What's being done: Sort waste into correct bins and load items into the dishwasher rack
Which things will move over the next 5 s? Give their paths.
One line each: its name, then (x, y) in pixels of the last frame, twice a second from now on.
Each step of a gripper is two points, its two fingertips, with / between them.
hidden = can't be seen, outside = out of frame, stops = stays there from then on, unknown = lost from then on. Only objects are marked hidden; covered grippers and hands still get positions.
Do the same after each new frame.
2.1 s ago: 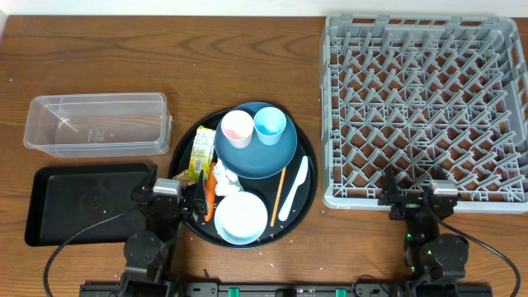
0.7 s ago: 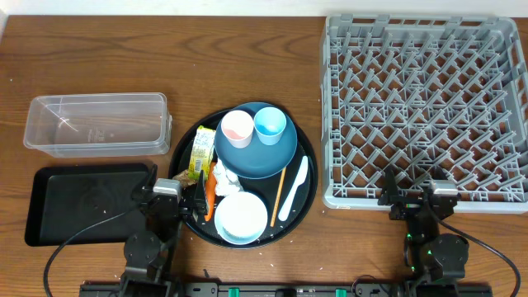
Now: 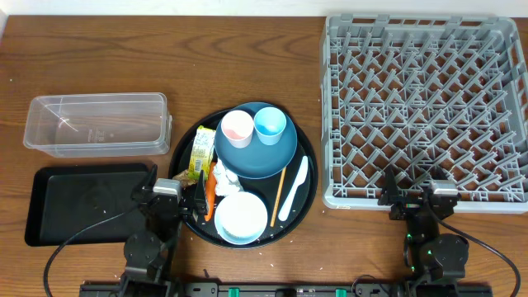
robot's left gripper: (159, 166)/(202, 173) (159, 166)/(202, 173) (159, 166)/(202, 173) (159, 166)/(202, 173) (159, 166)/(202, 173) (159, 166)/(202, 173) (159, 166)/(202, 173) (159, 166)/(202, 173) (166, 166)/(208, 175) (156, 163)/(203, 173) (182, 164)/(222, 169)

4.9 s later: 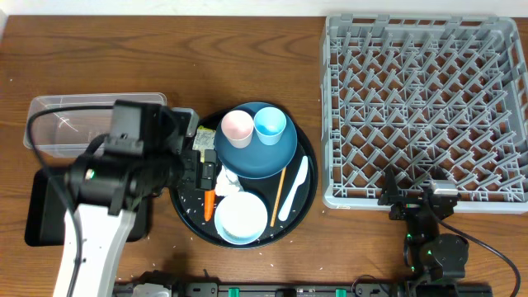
yellow-green wrapper: (201, 153) (201, 153) (201, 153) (201, 153) (184, 150) (140, 142) (97, 134) (71, 132) (75, 136) (82, 139) hidden
robot's left gripper: (179, 160)/(221, 167) (187, 166)/(209, 167) (187, 162)/(212, 164) (190, 160)/(215, 162) (196, 158)/(211, 159) (200, 155)/(201, 155) (126, 108)/(127, 108) (67, 125)/(68, 124) (71, 131)/(79, 108) (81, 112)/(87, 102) (183, 155)/(187, 153)

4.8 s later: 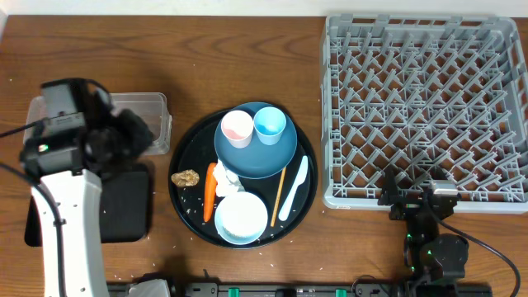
crumpled white napkin: (226, 180) (226, 180) (226, 180) (226, 180) (226, 180) (226, 177) (210, 157) (134, 119) (121, 132) (120, 138) (120, 138)
robot's left gripper: (151, 138)/(155, 135) (204, 178)/(210, 177) (218, 179)/(228, 176) (219, 184)/(232, 180) (221, 188)/(233, 184) (226, 188)/(227, 187) (201, 158)/(202, 158) (119, 118)/(120, 118) (109, 130)/(115, 123) (98, 142)/(121, 116) (145, 183)/(177, 167)

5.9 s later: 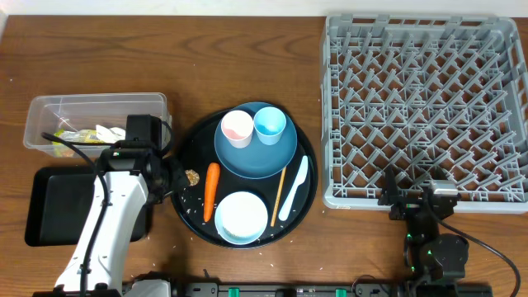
robot's left gripper: (163, 190)/(182, 180) (174, 184)/(193, 176) (176, 186)/(195, 178) (175, 183)/(192, 176) (176, 183)/(191, 177) (176, 185)/(190, 179) (176, 186)/(190, 180) (179, 186)/(187, 182) (165, 183)/(171, 181) (101, 203)/(106, 197) (76, 237)/(79, 227)

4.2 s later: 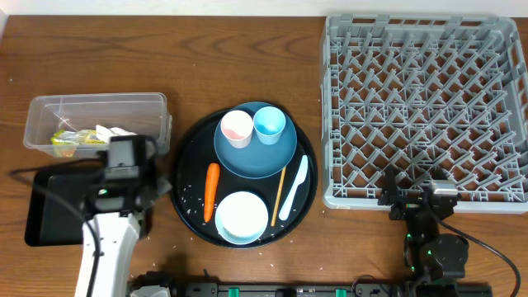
orange carrot: (211, 191) (211, 191) (211, 191) (211, 191) (211, 191) (211, 191) (211, 191) (211, 191) (210, 191) (205, 189) (180, 182)
robot's left gripper: (142, 186)/(148, 183) (81, 216)/(84, 210) (74, 240)/(80, 219) (89, 204)/(98, 182) (150, 179)/(167, 168) (193, 186)/(213, 184) (198, 192)/(217, 190) (201, 187)/(220, 185) (205, 185)/(216, 184) (207, 182)/(215, 182) (174, 173)/(182, 170)

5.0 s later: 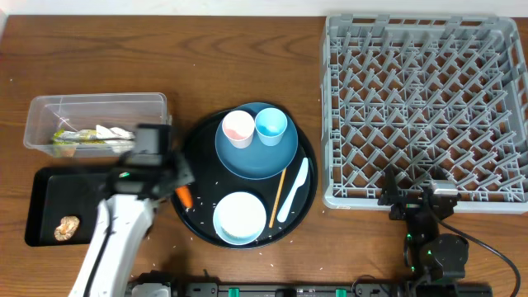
orange carrot: (178, 181) (112, 196) (89, 204) (89, 198) stops
robot's left gripper: (168, 173)/(176, 169) (89, 198)/(94, 189) (78, 205)/(80, 197) (70, 208)/(77, 181) (80, 171)/(91, 143) (204, 181)/(217, 176) (254, 201)/(269, 202) (263, 195)/(288, 201) (269, 199)/(272, 200) (264, 205)/(265, 206) (263, 203)/(264, 203)

